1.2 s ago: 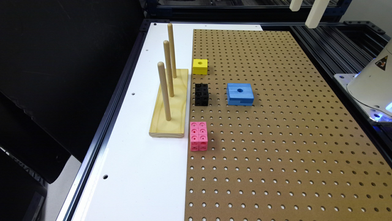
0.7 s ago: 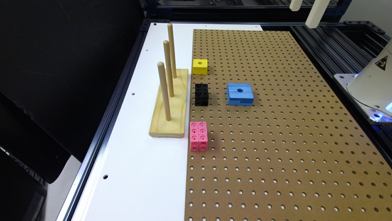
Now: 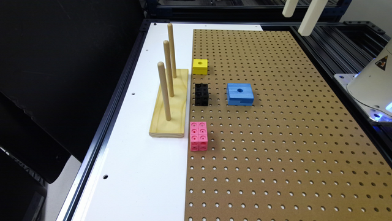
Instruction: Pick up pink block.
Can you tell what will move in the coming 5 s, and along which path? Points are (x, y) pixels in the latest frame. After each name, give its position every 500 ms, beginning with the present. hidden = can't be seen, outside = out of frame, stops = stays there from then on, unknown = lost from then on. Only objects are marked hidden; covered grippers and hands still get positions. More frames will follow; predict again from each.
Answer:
gripper: (295, 22) (275, 28) (258, 33) (246, 36) (232, 41) (232, 48) (224, 68) (218, 94) (216, 108) (212, 107) (209, 123)

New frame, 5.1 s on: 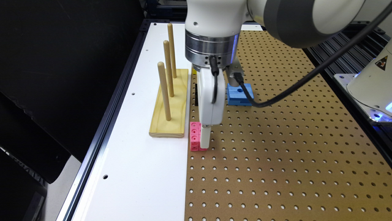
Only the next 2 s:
pink block: (198, 136) (198, 135) (198, 135) (199, 131) (200, 118)
gripper: (206, 124) (202, 124) (200, 133) (201, 130) (201, 116)

